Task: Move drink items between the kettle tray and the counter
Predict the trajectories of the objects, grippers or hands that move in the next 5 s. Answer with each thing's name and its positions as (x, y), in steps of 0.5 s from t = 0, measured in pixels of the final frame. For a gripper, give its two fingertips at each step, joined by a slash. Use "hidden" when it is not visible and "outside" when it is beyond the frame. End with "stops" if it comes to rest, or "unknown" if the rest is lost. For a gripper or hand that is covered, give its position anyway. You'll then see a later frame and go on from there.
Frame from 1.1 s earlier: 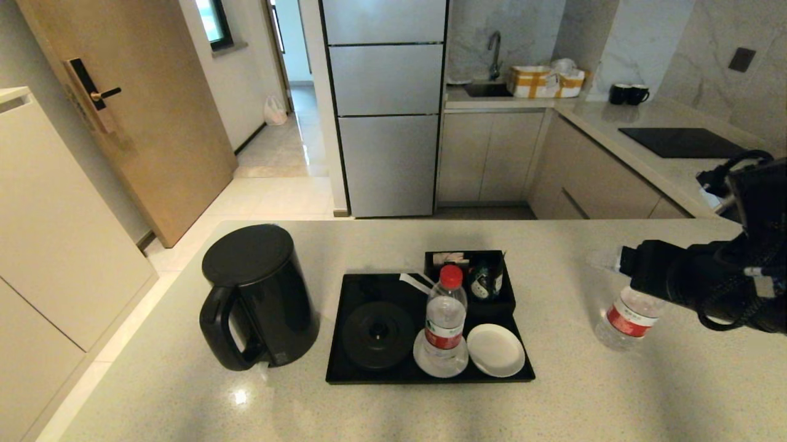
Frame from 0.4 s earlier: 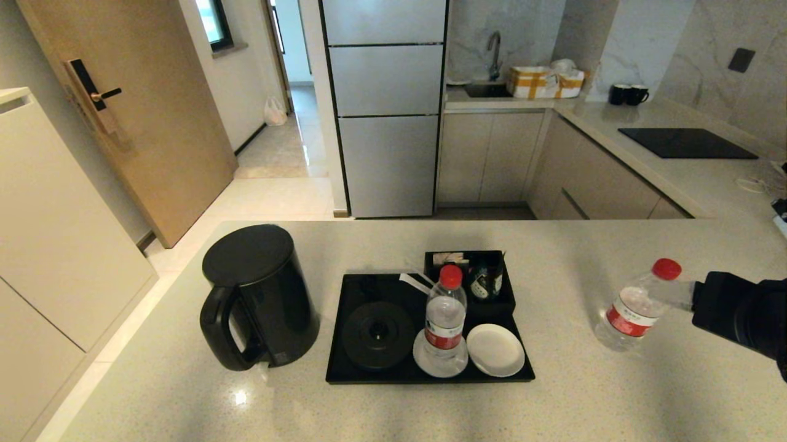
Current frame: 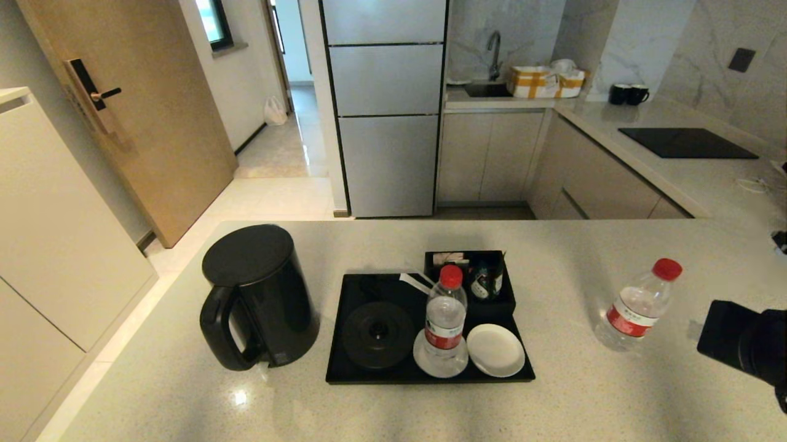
clear water bottle with red cap: (637, 307) (637, 307) (637, 307) (637, 307) (637, 307) (639, 307) (642, 306) (634, 303) (604, 297) (571, 299) (524, 308)
robot's right gripper: (689, 326)/(696, 328) (679, 358)/(681, 359) (634, 319)/(662, 325) (627, 326)/(683, 339) (612, 294)/(673, 310) (599, 284)/(659, 299) (619, 285)/(658, 296) (626, 287)/(657, 295) (588, 277)/(620, 282) (545, 287)/(581, 284) (496, 294)/(528, 291)

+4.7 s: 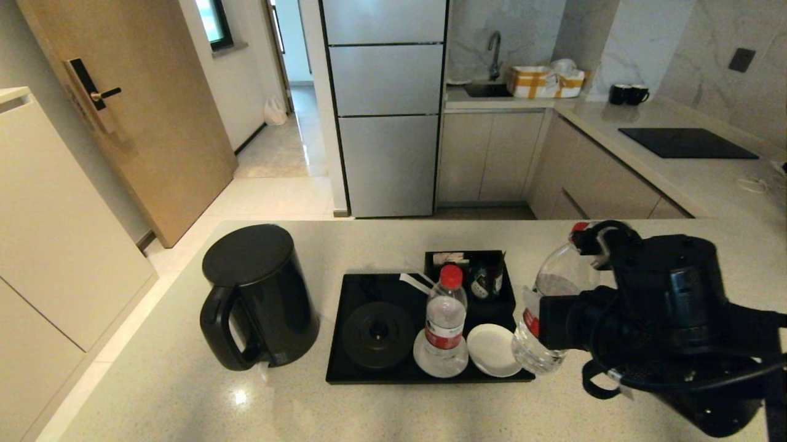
clear water bottle with red cap: (555, 302) (502, 313) (508, 315) (508, 319) (506, 321) (505, 325) stops
robot's right gripper: (526, 290)/(561, 288) (481, 297)/(511, 296) (491, 298)/(519, 298) (491, 305)/(519, 304) (483, 315)/(517, 313) (477, 320)/(527, 315) (485, 323)/(544, 315) (516, 302)/(584, 295) (673, 278)/(690, 278) (706, 179)/(707, 180) outside

